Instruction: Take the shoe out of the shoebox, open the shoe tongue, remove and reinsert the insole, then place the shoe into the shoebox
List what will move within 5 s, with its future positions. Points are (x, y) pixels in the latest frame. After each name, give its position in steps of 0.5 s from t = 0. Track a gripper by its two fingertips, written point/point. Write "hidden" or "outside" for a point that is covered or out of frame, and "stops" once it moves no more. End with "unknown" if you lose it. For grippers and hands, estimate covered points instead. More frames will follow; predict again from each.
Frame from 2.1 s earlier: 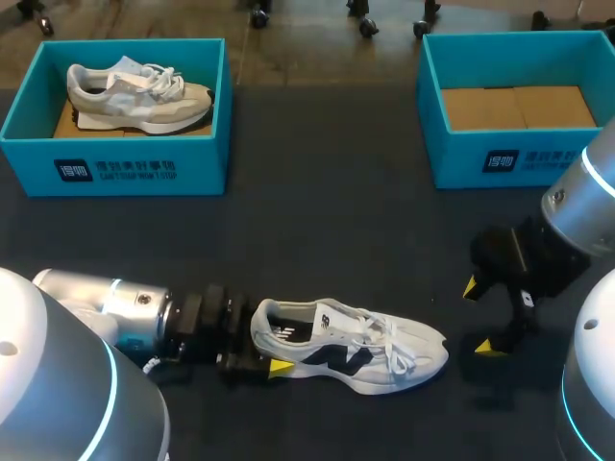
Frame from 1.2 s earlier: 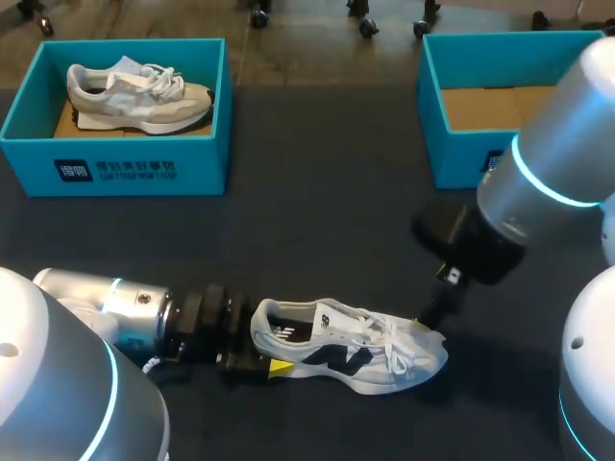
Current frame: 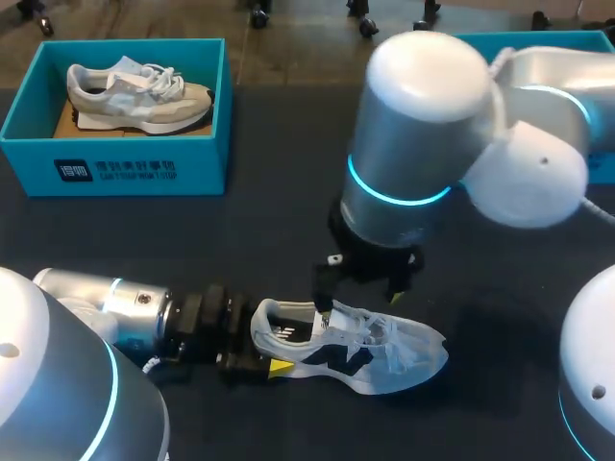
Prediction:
robot's right gripper: (330, 316)/(385, 300) (308, 315)/(367, 313) (298, 320)/(356, 313) (304, 326)/(360, 316) (311, 332)/(364, 317) (316, 337)/(369, 318) (333, 338)/(383, 314) (334, 331)/(380, 308) (349, 330)/(371, 323) (370, 324)/(372, 324) (397, 323)/(399, 323)

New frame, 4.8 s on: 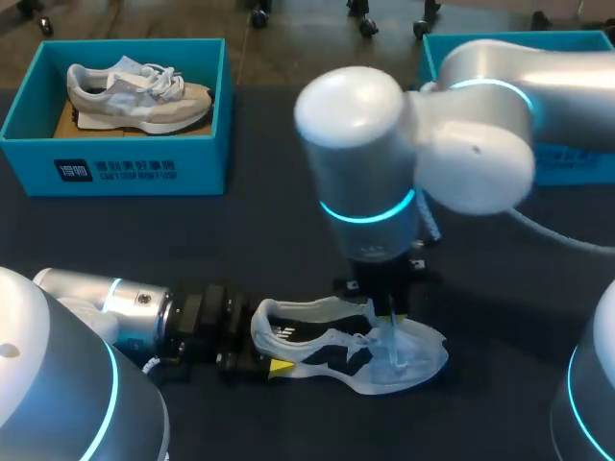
robot's right gripper: (393, 322)/(395, 321) (401, 323)/(403, 323) (424, 325)/(426, 325) (429, 341)/(435, 341) (429, 326)/(459, 329) (427, 294)/(467, 288) (404, 268)/(422, 254) (372, 277)/(372, 277) (345, 292)/(345, 292) (310, 308)/(310, 308) (296, 316)/(296, 316)

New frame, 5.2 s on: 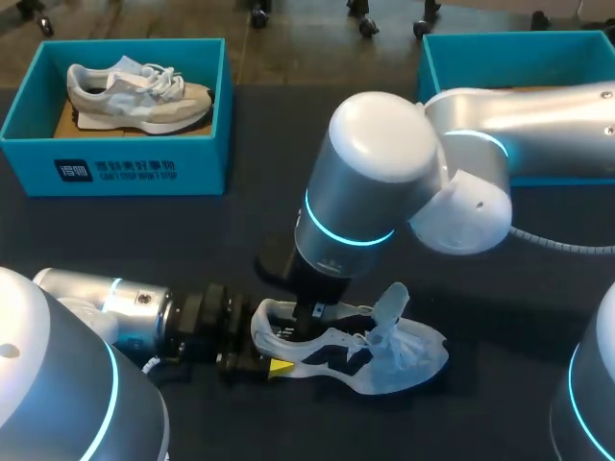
robot's right gripper: (300, 318)/(300, 318) (302, 326)/(302, 326) (317, 334)/(317, 334) (341, 328)/(342, 324) (341, 342)/(351, 311) (336, 343)/(342, 319) (334, 355)/(339, 333) (339, 355)/(340, 352) (336, 355)/(337, 352) (343, 345)/(344, 343) (351, 338)/(351, 336)

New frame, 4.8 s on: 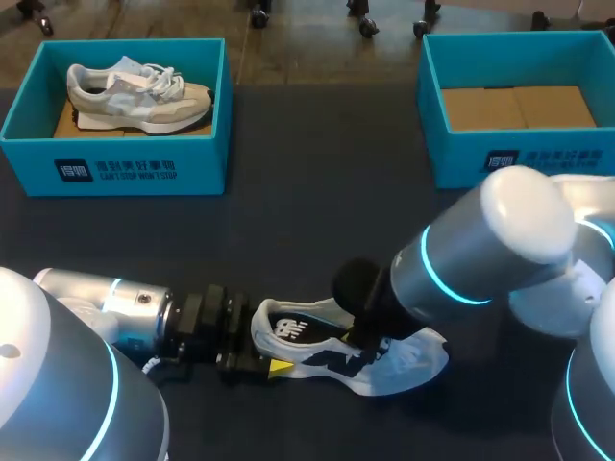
robot's right gripper: (348, 342)/(349, 339) (353, 335)/(353, 333) (333, 338)/(338, 319) (330, 343)/(336, 325) (330, 339)/(330, 338) (333, 340)/(333, 339) (339, 338)/(342, 328) (325, 340)/(329, 325) (324, 337)/(324, 336) (328, 331)/(328, 330) (329, 325)/(329, 324)

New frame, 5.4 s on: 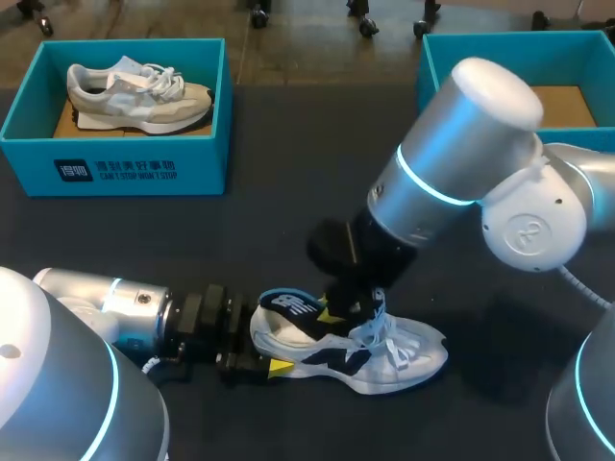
black insole with blue edge: (334, 329) (308, 312) (292, 285) (277, 247) (284, 226) (287, 186) (310, 158) (354, 152) (401, 144) (427, 162) (439, 172)
robot's right gripper: (325, 321)/(325, 320) (295, 300)/(294, 299) (276, 278)/(275, 277) (267, 235)/(267, 234) (263, 208)/(263, 207) (279, 180)/(279, 179) (306, 132)/(306, 131) (344, 129)/(344, 128) (401, 125)/(401, 125) (436, 145)/(436, 144) (445, 154)/(445, 153)

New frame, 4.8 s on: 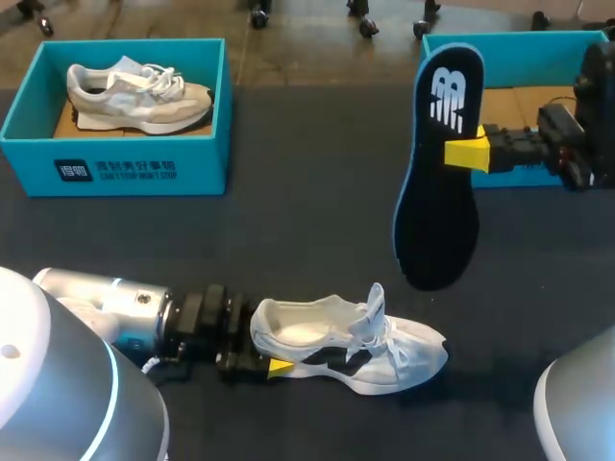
robot's left gripper: (298, 322)/(293, 364) (297, 322)/(291, 366) (291, 321)/(285, 365) (271, 317)/(265, 361) (258, 314)/(252, 357) (252, 306)/(242, 351) (241, 297)/(231, 344) (237, 290)/(230, 336) (241, 292)/(237, 343) (263, 282)/(257, 331) (305, 274)/(302, 322)

